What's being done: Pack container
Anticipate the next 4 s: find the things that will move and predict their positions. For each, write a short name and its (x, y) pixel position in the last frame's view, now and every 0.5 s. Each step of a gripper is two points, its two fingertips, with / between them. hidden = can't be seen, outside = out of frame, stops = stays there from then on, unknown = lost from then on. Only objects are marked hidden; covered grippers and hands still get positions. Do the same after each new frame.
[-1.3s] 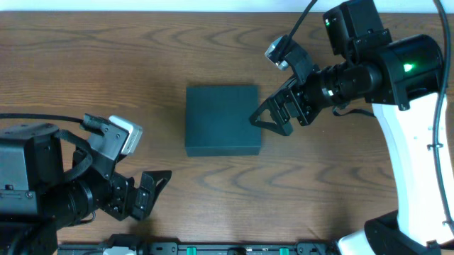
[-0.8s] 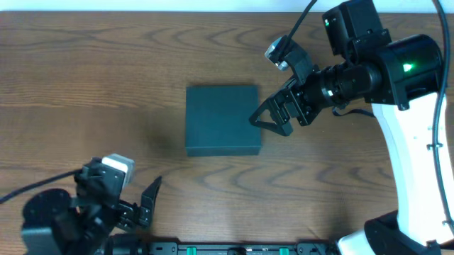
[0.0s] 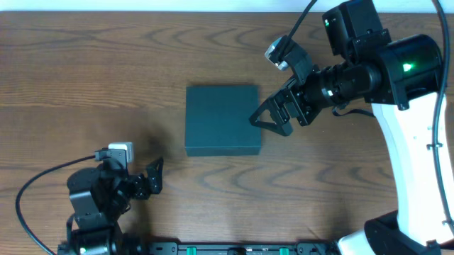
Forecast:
left gripper: (162, 157)/(122, 150) (148, 157)/(110, 160) (147, 157)/(110, 163) (159, 160)/(121, 162) (171, 162)/(132, 160) stops
right gripper: (250, 120)/(279, 65) (250, 120)/(279, 65) (250, 120)/(279, 65) (250, 120)/(279, 65) (250, 120)/(279, 65) (261, 146)/(296, 99) (268, 178)/(300, 138) (266, 206)/(289, 171) (265, 214)/(286, 179)

